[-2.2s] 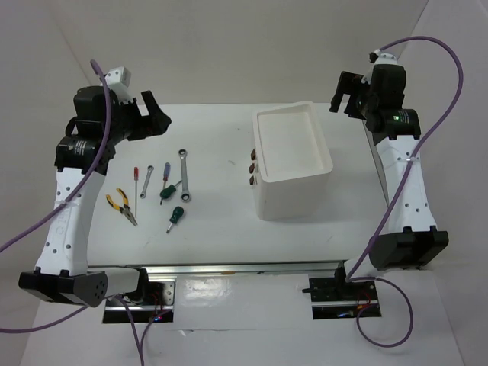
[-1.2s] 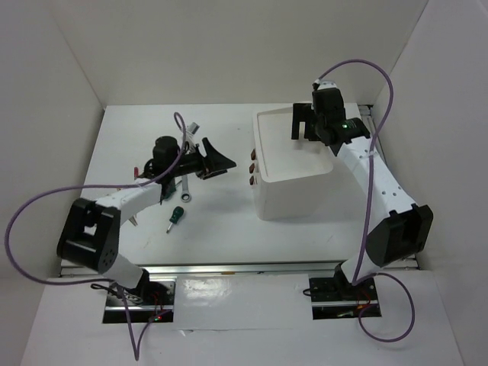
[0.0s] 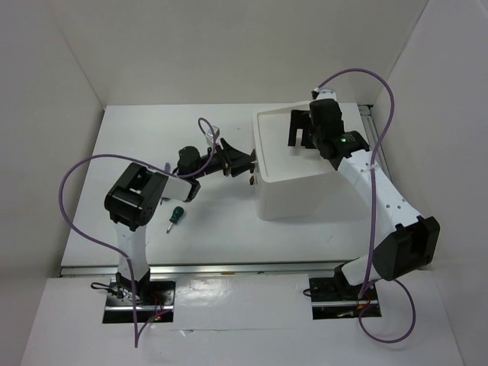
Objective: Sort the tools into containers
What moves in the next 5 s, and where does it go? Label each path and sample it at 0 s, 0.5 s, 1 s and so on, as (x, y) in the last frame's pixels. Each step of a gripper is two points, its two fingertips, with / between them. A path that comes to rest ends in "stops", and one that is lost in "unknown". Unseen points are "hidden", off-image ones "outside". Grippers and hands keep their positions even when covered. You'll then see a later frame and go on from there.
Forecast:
top white drawer: (287, 152) (287, 152) (285, 152) (272, 153) (251, 155) stops
stubby green screwdriver: (170, 190) (170, 190) (170, 190) hidden (170, 190) (170, 190) (170, 190) (170, 190) (170, 190) (169, 183) (183, 152)
robot's left gripper: (254, 165)/(255, 158) (253, 155)/(253, 149) (254, 152)/(254, 152) (220, 151)/(220, 151) (188, 147)/(198, 135) (159, 167)/(176, 159) (158, 185)/(178, 181) (156, 193)/(176, 191) (162, 196)/(173, 194) (163, 193)/(174, 192) (173, 153)/(185, 151)

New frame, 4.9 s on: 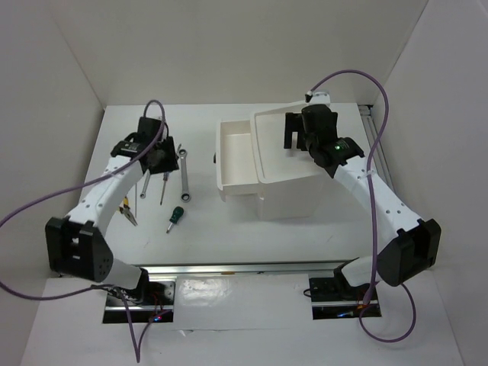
top white drawer: (249, 156) (249, 156) (249, 156) (249, 156) (249, 156) (249, 156) (249, 156) (251, 155) (251, 155) (251, 155) (259, 154)
stubby green screwdriver: (173, 156) (224, 141) (230, 162) (232, 167) (232, 167) (232, 167) (232, 167) (234, 167) (235, 168) (234, 169) (240, 168)
stubby green screwdriver: (175, 218) (175, 218) (175, 218) (175, 218) (175, 218) (179, 217) (190, 189) (210, 144) (242, 131) (242, 148) (248, 147)
robot's left gripper: (167, 169)/(178, 167) (225, 158)/(235, 157) (205, 148)/(230, 145) (170, 215)/(195, 212) (166, 216)/(189, 210) (180, 214)/(184, 213) (182, 192)/(187, 190) (218, 145)/(222, 144) (238, 133)/(255, 130) (193, 147)/(214, 142) (215, 168)/(215, 168)
robot's right gripper: (290, 137)/(318, 137) (290, 138)/(318, 138) (290, 138)/(319, 138) (290, 138)/(318, 138) (289, 138)/(318, 138) (290, 138)/(318, 138) (294, 138)/(322, 140) (298, 138)/(327, 142) (302, 137)/(331, 142) (306, 138)/(334, 143) (306, 138)/(334, 143)

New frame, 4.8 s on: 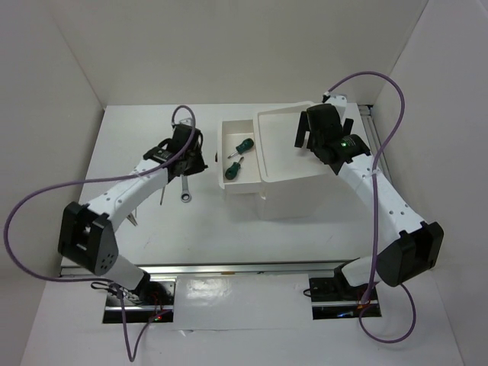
top white drawer: (251, 155) (273, 153) (287, 152) stops
middle white drawer: (285, 165) (285, 165) (285, 165) (285, 165) (285, 165) (285, 165) (285, 165) (282, 165) (267, 167) (247, 170) (247, 170)
stubby green screwdriver: (234, 169) (252, 166) hidden hidden hidden hidden hidden hidden hidden hidden hidden
stubby green screwdriver: (242, 148) (257, 146) hidden hidden hidden hidden hidden hidden hidden hidden hidden
robot's left gripper: (203, 167)/(203, 167) (239, 149)/(239, 149) (245, 160)/(252, 160) (230, 193)/(237, 183) (244, 186)/(246, 174) (250, 176)/(251, 165) (253, 170)/(253, 161) (254, 166)/(254, 166) (221, 168)/(221, 168) (193, 152)/(197, 139) (155, 146)/(176, 137)

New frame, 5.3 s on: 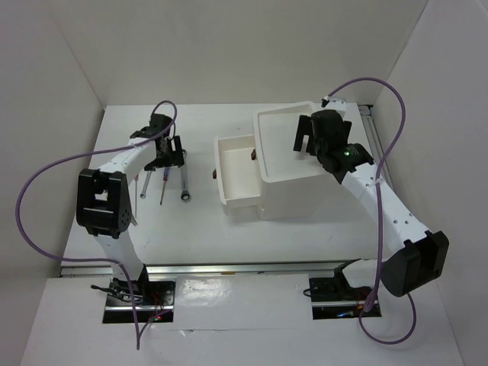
blue-handled screwdriver: (165, 181) (165, 181) (168, 180) (175, 159) (210, 151) (237, 161) (242, 166) stops
robot's left gripper: (155, 169)/(177, 165) (153, 176)/(173, 174) (167, 173)/(171, 172) (169, 165)/(169, 165) (220, 126)/(220, 126) (222, 142)/(240, 139) (153, 162)/(175, 154) (127, 171)/(147, 160) (127, 177)/(143, 167) (129, 176)/(145, 166) (122, 178)/(137, 166)
robot's right gripper: (301, 140)/(330, 144) (305, 145)/(333, 149) (307, 147)/(336, 151) (307, 147)/(336, 151) (307, 147)/(336, 150) (308, 146)/(337, 150) (305, 147)/(334, 150) (297, 152)/(326, 154) (298, 156)/(327, 157) stops

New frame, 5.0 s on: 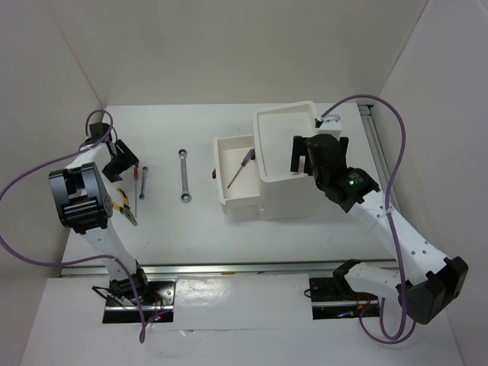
middle white drawer: (247, 170) (247, 170) (247, 170) (247, 170) (247, 170) (247, 170) (247, 170) (247, 170) (256, 169) (282, 165) (285, 165)
red-handled screwdriver: (136, 188) (136, 188) (139, 187) (147, 186) (165, 168) (203, 153) (233, 160) (235, 168) (233, 169) hidden hidden
small silver wrench: (143, 182) (143, 182) (146, 182) (152, 179) (156, 177) stops
robot's left gripper: (122, 178)/(136, 166) (126, 181)/(140, 170) (126, 179)/(137, 172) (134, 173)/(135, 172) (159, 151)/(160, 151) (206, 142)/(206, 142) (235, 144)/(244, 135) (198, 141)/(198, 141) (221, 167)/(221, 167) (252, 168)/(252, 168) (223, 184)/(231, 173)

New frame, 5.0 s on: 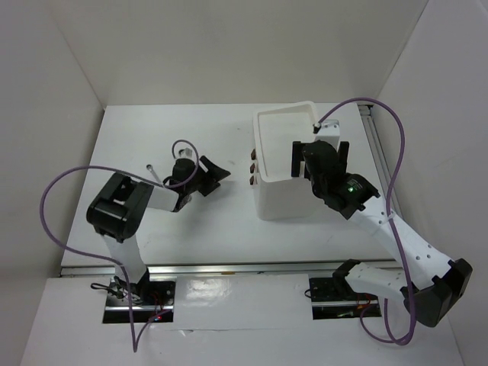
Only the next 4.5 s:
bottom white drawer: (283, 180) (283, 180) (283, 180) (283, 180) (276, 180) (257, 182) (247, 183) stops
robot's left gripper: (220, 185)/(230, 174) (251, 186)/(253, 177) (251, 185)/(253, 178) (253, 179)/(254, 177) (247, 179)/(247, 179) (221, 178)/(221, 178) (204, 183)/(214, 170) (179, 146)/(195, 135) (171, 177)/(188, 172) (182, 173)/(190, 171)

